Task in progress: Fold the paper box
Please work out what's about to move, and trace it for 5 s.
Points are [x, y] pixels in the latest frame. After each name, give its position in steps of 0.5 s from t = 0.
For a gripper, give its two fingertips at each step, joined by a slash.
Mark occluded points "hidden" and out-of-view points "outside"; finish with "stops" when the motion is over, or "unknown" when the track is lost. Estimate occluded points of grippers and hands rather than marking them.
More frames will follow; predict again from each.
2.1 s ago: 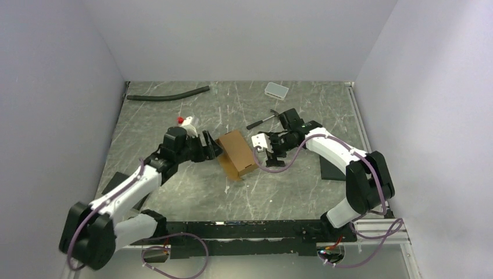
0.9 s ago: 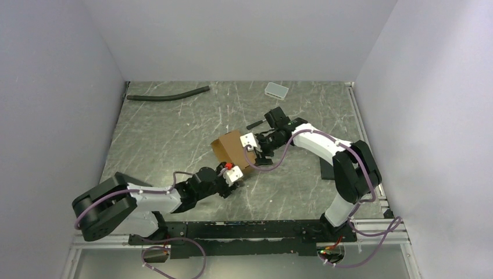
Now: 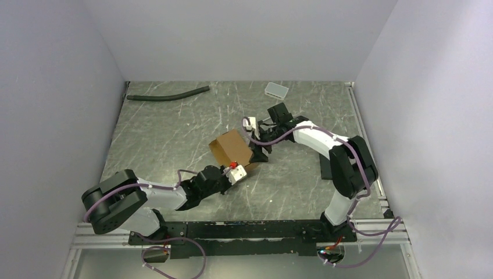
robot's left gripper: [235, 176]/[235, 176] [235, 176]/[235, 176] [233, 175]/[233, 175] [233, 174]/[233, 174] [230, 164]/[239, 172] [204, 158]/[213, 155] [215, 169]/[226, 161] [226, 162]/[230, 156] [227, 159]/[231, 154] [227, 163]/[238, 153] [231, 162]/[234, 160]
robot's right gripper: [250, 161]/[249, 146] [246, 156]/[252, 147] [246, 153]/[251, 147] stops

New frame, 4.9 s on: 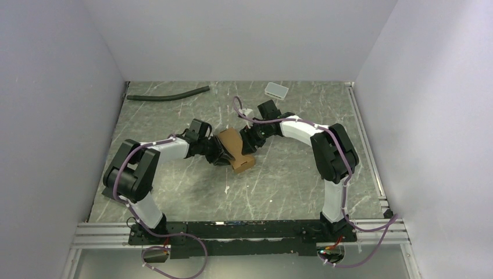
robot's left gripper: [232, 162]/[234, 160] [218, 159]/[229, 150] [217, 147]/[222, 141] [215, 146]/[221, 140] [212, 136]/[219, 131] [218, 133]/[218, 133] [208, 142]/[220, 135] [228, 167]/[237, 162] [227, 167]/[236, 162] [215, 160]/[229, 151] [223, 159]/[234, 148]

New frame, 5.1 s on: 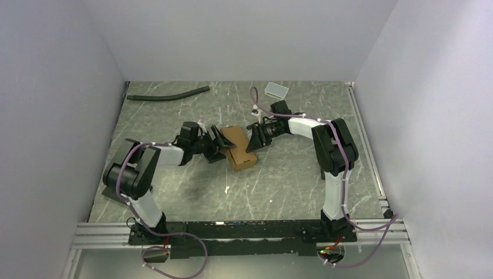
brown cardboard box: [239, 148] [234, 144] [217, 137] [205, 138] [207, 145] [210, 149] [215, 152] [223, 154] [227, 155] stops
robot's left gripper: [226, 156]/[235, 146] [226, 150]/[232, 145] [203, 132]/[212, 132] [196, 131]/[204, 136] [203, 136]/[210, 143] [203, 138]/[215, 149] [206, 143]/[220, 156] [218, 146]/[235, 159] [222, 148]/[239, 159] [213, 147]/[231, 152] [216, 152]/[230, 150]
robot's right gripper: [247, 151]/[250, 150] [247, 152]/[254, 149] [258, 137]/[265, 130] [262, 136]/[270, 129] [264, 135]/[272, 129] [265, 135]/[273, 129] [265, 135]/[273, 129] [265, 135]/[273, 129] [263, 138]/[268, 134] [250, 156]/[250, 155] [241, 159]/[242, 159]

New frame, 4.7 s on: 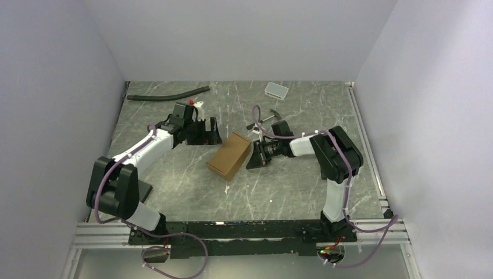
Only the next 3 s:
robot's left gripper: [204, 143]/[222, 142] [220, 160]/[232, 156] [199, 137]/[213, 130] [173, 126]/[188, 116] [155, 129]/[175, 121] [155, 137]/[176, 131] [154, 136]/[175, 131]
robot's right gripper: [246, 167]/[247, 167] [240, 151]/[241, 151] [270, 125]/[277, 121] [315, 118]/[334, 112] [321, 116]/[340, 115] [325, 115]/[343, 117] [326, 114]/[344, 117]

